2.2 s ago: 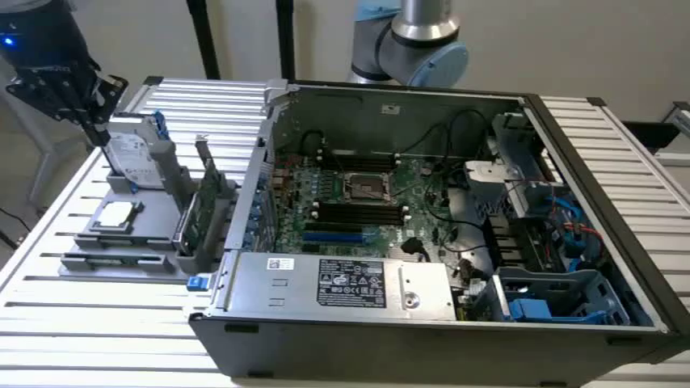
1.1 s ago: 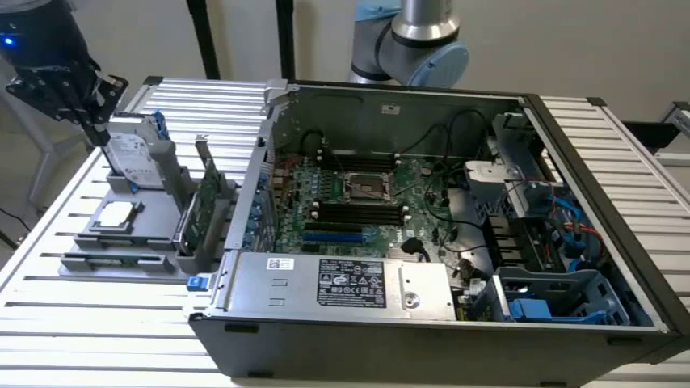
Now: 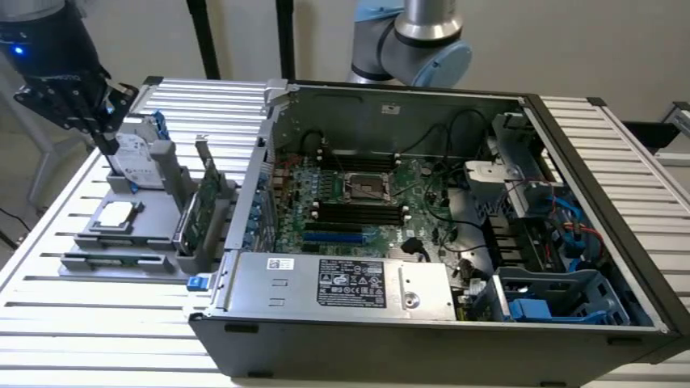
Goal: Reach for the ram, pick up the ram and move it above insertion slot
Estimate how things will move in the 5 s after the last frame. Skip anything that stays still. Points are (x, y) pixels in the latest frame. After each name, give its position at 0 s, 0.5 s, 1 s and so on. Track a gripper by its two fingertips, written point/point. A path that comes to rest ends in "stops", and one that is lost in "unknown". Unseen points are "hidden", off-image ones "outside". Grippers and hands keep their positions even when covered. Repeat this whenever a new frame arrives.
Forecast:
gripper: (113, 150)/(113, 150) (107, 163)/(106, 163) (100, 177)/(99, 177) (94, 188)/(93, 188) stops

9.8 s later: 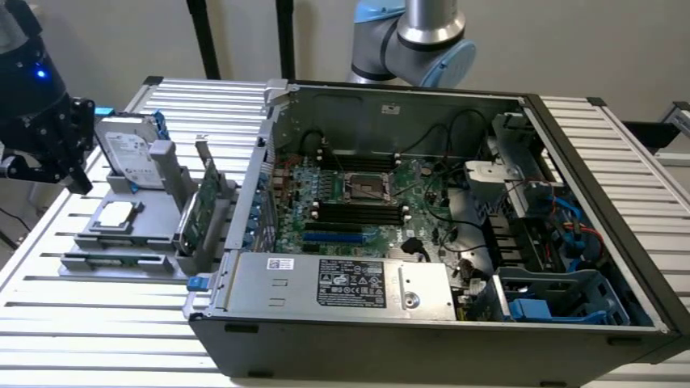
gripper: (85, 192)/(84, 192) (84, 192)/(84, 193) (84, 192)/(84, 193) (84, 193)/(84, 193) (84, 192)/(84, 192) (84, 191)/(83, 192) (86, 185)/(81, 198) (88, 185)/(82, 203) (91, 191)/(86, 209) (94, 198)/(88, 216) (97, 204)/(91, 222)

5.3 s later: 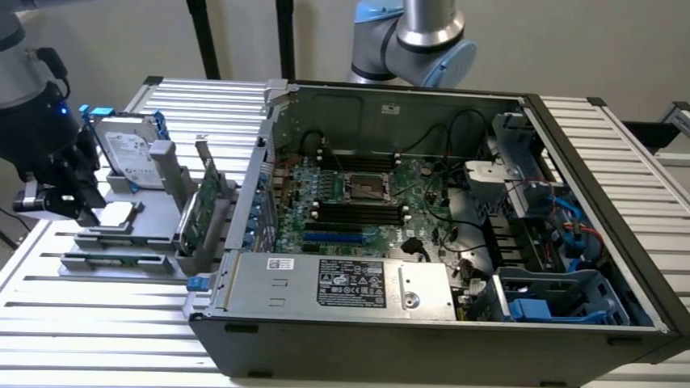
gripper: (98, 208)/(92, 226) (101, 214)/(95, 232) (104, 219)/(97, 236) (107, 223)/(100, 241) (110, 227)/(103, 245) (113, 232)/(105, 249) (115, 237)/(107, 255) (117, 242)/(109, 260) (119, 247)/(111, 264) (121, 251)/(113, 268) (121, 253)/(114, 270)

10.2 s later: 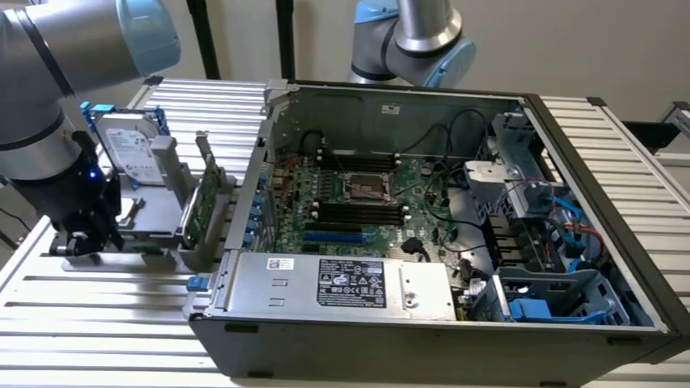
green RAM stick: (111, 247) (109, 241) (107, 234) (107, 225) (111, 214) (117, 201) (123, 188) (126, 172) (130, 157) (138, 148) (143, 143)
gripper: (116, 251)/(115, 253) (114, 246)/(113, 249) (111, 238)/(110, 241) (112, 228)/(111, 231) (116, 217)/(115, 220) (122, 205)/(121, 208) (129, 192)/(128, 195) (137, 177)/(136, 179) (144, 159)/(143, 162) (150, 147)/(149, 149) (161, 141)/(160, 144)

